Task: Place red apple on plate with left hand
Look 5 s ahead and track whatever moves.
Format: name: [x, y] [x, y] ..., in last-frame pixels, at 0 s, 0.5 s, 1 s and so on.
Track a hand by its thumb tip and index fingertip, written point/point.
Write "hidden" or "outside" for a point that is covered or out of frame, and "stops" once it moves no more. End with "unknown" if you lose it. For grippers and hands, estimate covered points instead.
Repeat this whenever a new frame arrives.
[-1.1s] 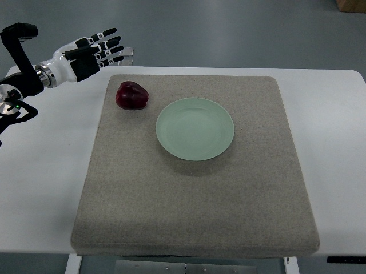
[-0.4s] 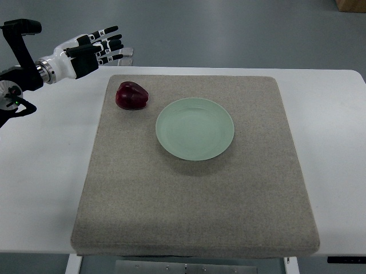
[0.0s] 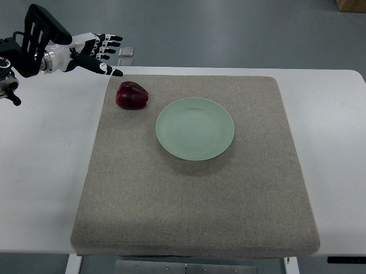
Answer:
dark red apple: [132, 95] [132, 95] [132, 95] [148, 96] [163, 96] [178, 100] [188, 120] [191, 125] stops
black and white robot hand: [122, 74]/[122, 39] [113, 99]/[130, 59] [124, 115]/[141, 79] [139, 115]/[159, 82] [155, 116]/[176, 84] [170, 120]/[193, 90] [179, 136]/[202, 108] [176, 117]/[196, 74] [140, 20]/[134, 0] [127, 14]/[120, 1] [116, 11]/[109, 2]

